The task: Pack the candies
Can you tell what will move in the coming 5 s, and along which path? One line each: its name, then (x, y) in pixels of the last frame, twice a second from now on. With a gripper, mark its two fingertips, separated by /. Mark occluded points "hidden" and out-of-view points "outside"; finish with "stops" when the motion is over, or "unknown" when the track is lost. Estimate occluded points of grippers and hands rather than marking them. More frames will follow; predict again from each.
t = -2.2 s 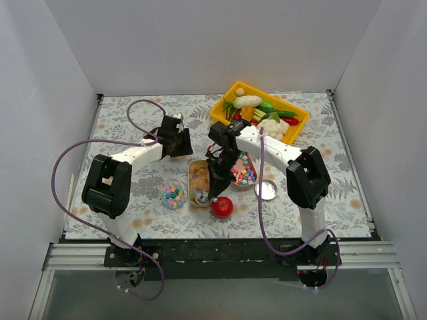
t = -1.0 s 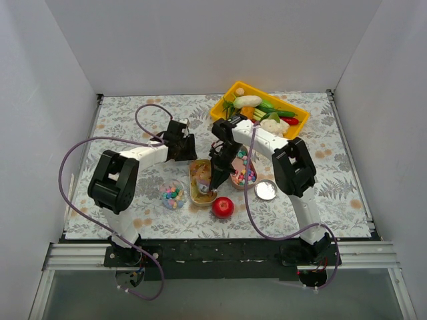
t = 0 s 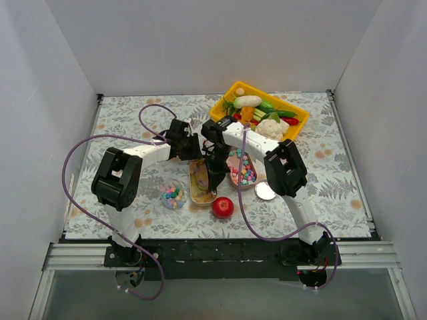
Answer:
metal scoop: (203, 180) (205, 178) (207, 177) (207, 177) (207, 177) (207, 176) (208, 175) (208, 171) (212, 174) (204, 178) (190, 183)
robot's left gripper: (196, 158)/(202, 157) (198, 157)/(204, 156) (198, 157)/(204, 156) (199, 158)/(204, 157) (197, 158)/(202, 158) (199, 162)/(204, 161) (199, 162)/(204, 162) (193, 141)/(200, 140) (187, 142)/(195, 140) (175, 141)/(181, 138) (165, 154)/(171, 150)
robot's right gripper: (212, 191)/(212, 191) (213, 191)/(213, 191) (215, 190)/(215, 190) (216, 190)/(216, 190) (216, 190)/(216, 190) (217, 188)/(217, 188) (218, 186)/(218, 186) (220, 182)/(220, 182) (223, 186)/(223, 186) (224, 187)/(224, 187) (209, 194)/(209, 194)

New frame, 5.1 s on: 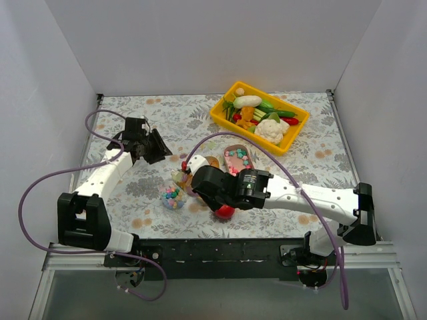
metal scoop: (187, 184) (181, 201) (179, 195) (180, 195) (179, 195) (178, 197) (179, 199) (179, 201) (178, 201) (186, 189) (205, 181)
robot's left gripper: (165, 157)/(171, 153) (166, 165)/(173, 161) (167, 175)/(173, 171) (165, 174)/(171, 170) (163, 173)/(168, 170) (163, 170)/(169, 166) stops
robot's right gripper: (207, 197)/(207, 197) (203, 212)/(203, 212) (195, 204)/(195, 204) (197, 205)/(197, 205) (197, 201)/(197, 201) (194, 205)/(194, 205) (195, 203)/(195, 203) (194, 205)/(194, 205) (192, 203)/(192, 203) (185, 186)/(185, 186) (218, 181)/(218, 181)

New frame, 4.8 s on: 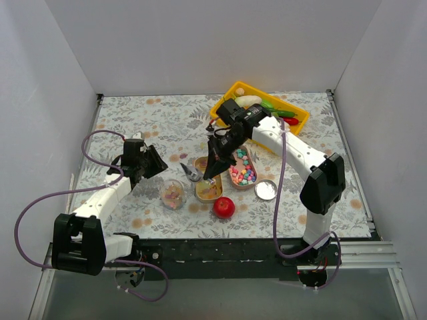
metal scoop: (194, 175) (218, 189) (214, 185) (217, 176) (215, 172) (212, 169) (199, 172) (186, 182) (180, 195) (176, 207) (175, 202)
tan oval tray of gummy candies: (208, 179) (208, 179) (210, 179) (213, 177) (213, 174) stops
robot's right gripper: (205, 179)/(205, 179) (227, 191)/(227, 191) (222, 188)/(222, 188) (226, 185)/(226, 185) (222, 184)/(222, 184) (223, 182)/(223, 182) (214, 178)/(214, 178) (198, 199)/(198, 199) (191, 207)/(191, 207) (188, 213)/(188, 213) (185, 208)/(185, 208)

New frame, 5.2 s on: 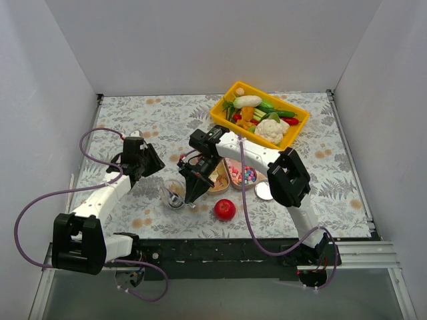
metal scoop: (174, 199) (197, 180) (255, 153) (294, 182) (295, 185) stops
round silver lid: (266, 190) (266, 190) (266, 190) (266, 190) (266, 190) (266, 190) (266, 190) (264, 185) (239, 156) (209, 124) (201, 123)
robot's left gripper: (157, 167)/(163, 164) (155, 167)/(162, 164) (151, 164)/(162, 158) (149, 161)/(163, 153) (148, 161)/(164, 151) (148, 159)/(164, 150) (148, 158)/(164, 149) (148, 159)/(165, 149) (154, 149)/(173, 138) (180, 113)/(189, 110) (188, 108)/(184, 125)
robot's right gripper: (186, 204)/(186, 204) (194, 188)/(194, 188) (260, 177)/(260, 177) (294, 198)/(294, 198) (285, 189)/(299, 191) (260, 183)/(265, 182) (254, 188)/(257, 188) (257, 194)/(257, 194) (226, 147)/(226, 147) (208, 124)/(208, 124) (214, 119)/(214, 119)

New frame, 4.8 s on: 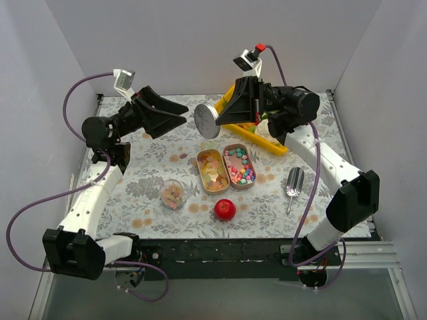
round silver lid: (206, 121) (194, 126) (190, 129) (191, 134) (192, 129) (191, 142) (191, 148) (190, 150) (186, 155) (177, 169) (175, 184)
robot's left gripper: (187, 107)/(185, 117) (192, 113)/(188, 128) (191, 123)/(189, 130) (191, 134)/(190, 137) (193, 125)/(193, 126) (189, 147)/(191, 146) (193, 147)/(193, 146) (191, 150)/(192, 149) (162, 160)/(176, 147) (144, 172)/(159, 157) (147, 185)/(162, 170)
robot's right gripper: (215, 120)/(215, 120) (203, 123)/(203, 123) (196, 122)/(196, 122) (204, 128)/(200, 130) (214, 103)/(219, 104) (201, 150)/(207, 149) (200, 151)/(204, 150) (199, 149)/(199, 149) (193, 155)/(193, 155) (182, 172)/(182, 172) (184, 187)/(184, 187)

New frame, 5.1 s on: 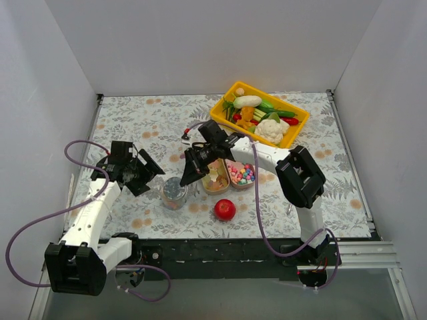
round silver lid: (174, 188) (173, 189) (172, 190) (171, 192) (171, 191) (170, 192) (169, 193) (168, 194) (168, 194) (167, 195) (165, 193)
robot's left gripper: (149, 187)/(163, 172) (150, 192)/(164, 175) (149, 190)/(162, 172) (154, 191)/(165, 173) (156, 192)/(166, 174) stops
robot's right gripper: (182, 184)/(182, 184) (180, 184)/(180, 184) (177, 187)/(179, 187) (178, 190)/(181, 190) (176, 186)/(181, 186) (175, 189)/(180, 188) (173, 191)/(182, 186) (169, 188)/(179, 181) (167, 191)/(177, 182) (166, 196)/(177, 185) (166, 190)/(177, 179)

